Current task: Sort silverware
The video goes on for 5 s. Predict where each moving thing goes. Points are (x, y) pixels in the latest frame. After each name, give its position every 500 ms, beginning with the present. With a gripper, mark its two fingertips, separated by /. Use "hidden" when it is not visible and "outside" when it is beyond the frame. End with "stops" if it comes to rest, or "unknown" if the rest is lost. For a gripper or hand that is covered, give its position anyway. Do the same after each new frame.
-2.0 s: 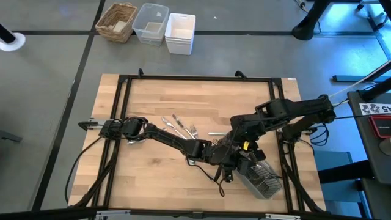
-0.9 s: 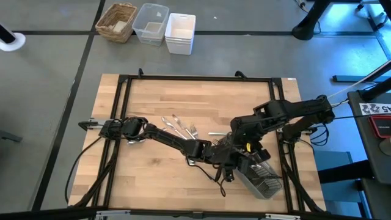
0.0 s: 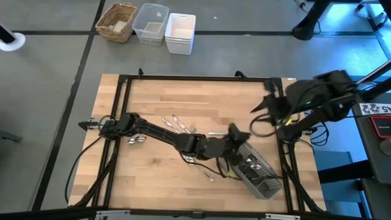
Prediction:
robot's left gripper: (251, 134)/(250, 136) (200, 117)/(202, 120) (193, 123)/(194, 125) (192, 114)/(193, 115) (190, 114)/(191, 117) (192, 116)/(193, 118) (189, 123)/(191, 125) (187, 123)/(188, 125) (195, 126)/(196, 128) (196, 127)/(197, 129) (197, 130)/(197, 131)
robot's right gripper: (252, 122)/(250, 114) (265, 110)/(264, 102) (262, 112)/(261, 104) (275, 107)/(274, 99) (277, 107)/(276, 100) (273, 113)/(272, 105) stops

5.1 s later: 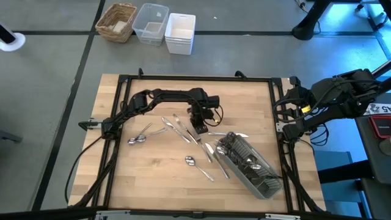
silver fork: (203, 146) (199, 137) (204, 124) (219, 123) (220, 130) (222, 137) (224, 144) (225, 148) stops
robot's left gripper: (197, 131)/(197, 131) (193, 121)/(193, 121) (190, 108)/(190, 108) (203, 112)/(203, 112) (210, 125)/(210, 125) (210, 122)/(210, 122) (213, 130)/(213, 130) (217, 131)/(216, 133) (209, 128)/(209, 133) (189, 126)/(190, 130) (185, 118)/(185, 122)
robot's right gripper: (273, 113)/(272, 106) (273, 113)/(272, 106) (273, 113)/(272, 106) (273, 113)/(272, 106) (273, 113)/(272, 106) (273, 113)/(272, 106) (272, 113)/(271, 106) (271, 114)/(270, 107) (270, 114)/(270, 107) (260, 117)/(260, 110) (247, 123)/(249, 118)

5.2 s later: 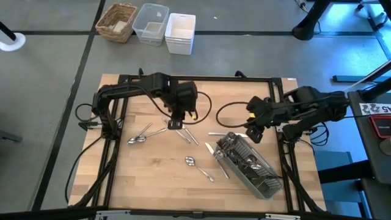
silver table knife: (228, 134) (228, 134) (228, 134) (228, 134) (227, 134) (227, 126) (225, 118) (224, 116) stops
robot's left gripper: (184, 115)/(184, 119) (193, 118)/(193, 122) (216, 126)/(215, 129) (214, 131)/(213, 137) (213, 129)/(213, 134) (212, 122)/(212, 125) (210, 118)/(211, 120) stops
robot's right gripper: (245, 126)/(248, 121) (243, 125)/(247, 120) (243, 118)/(246, 113) (243, 119)/(246, 113) (243, 119)/(246, 113) (242, 107)/(246, 102) (246, 97)/(248, 92) (248, 107)/(247, 102) (239, 111)/(238, 106) (238, 114)/(237, 109) (238, 114)/(238, 110)

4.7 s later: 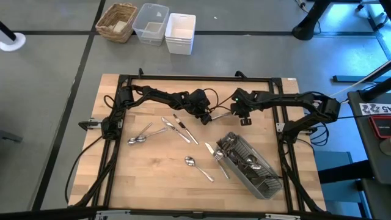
silver table knife: (224, 116) (224, 116) (224, 116) (225, 116) (229, 109) (229, 98) (227, 106) (253, 153) (272, 176) (263, 174) (257, 173)
robot's left gripper: (209, 119)/(211, 120) (209, 119)/(211, 120) (210, 121)/(211, 123) (210, 121)/(211, 123) (209, 112)/(209, 114) (198, 106)/(199, 109) (188, 113)/(189, 116) (183, 126)/(184, 128) (186, 130)/(186, 132) (189, 129)/(189, 131) (189, 131)/(189, 134)
robot's right gripper: (238, 113)/(237, 108) (238, 112)/(238, 108) (237, 115)/(237, 113) (238, 114)/(238, 113) (244, 113)/(244, 113) (251, 103)/(251, 103) (242, 111)/(242, 111) (271, 161)/(271, 161) (300, 184)/(300, 184) (289, 184)/(289, 184) (283, 181)/(285, 180)

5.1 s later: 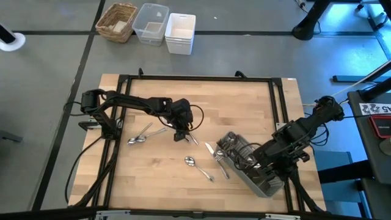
robot's left gripper: (189, 131)/(189, 134) (189, 136)/(189, 139) (198, 145)/(197, 148) (206, 147)/(205, 150) (213, 149)/(211, 153) (210, 140)/(209, 143) (208, 145)/(207, 148) (202, 149)/(201, 152) (197, 152)/(196, 155) (196, 156)/(195, 159) (196, 164)/(194, 169)
robot's right gripper: (283, 181)/(285, 180) (280, 179)/(283, 178) (242, 159)/(244, 158) (219, 165)/(221, 163) (211, 171)/(212, 168) (209, 170)/(210, 167) (212, 177)/(213, 174) (221, 185)/(222, 183) stops

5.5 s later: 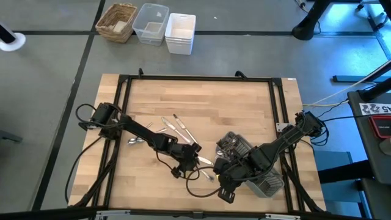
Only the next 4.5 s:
silver spoon: (199, 168) (198, 167) (196, 167) (195, 166) (196, 166) (198, 166) (202, 165) (216, 159) (228, 155) (233, 154)
robot's left gripper: (200, 164)/(195, 170) (197, 164)/(194, 169) (194, 166)/(194, 167) (194, 165)/(194, 165) (194, 168)/(194, 168) (193, 167)/(193, 167) (200, 165)/(200, 165) (214, 154)/(214, 154) (219, 154)/(219, 154) (224, 149)/(224, 149)
robot's right gripper: (221, 185)/(222, 182) (221, 186)/(222, 183) (224, 188)/(225, 185) (232, 173)/(233, 170) (233, 172)/(234, 169) (234, 172)/(235, 169) (241, 167)/(241, 163) (246, 157)/(246, 154) (247, 156)/(247, 152) (253, 139)/(253, 136)

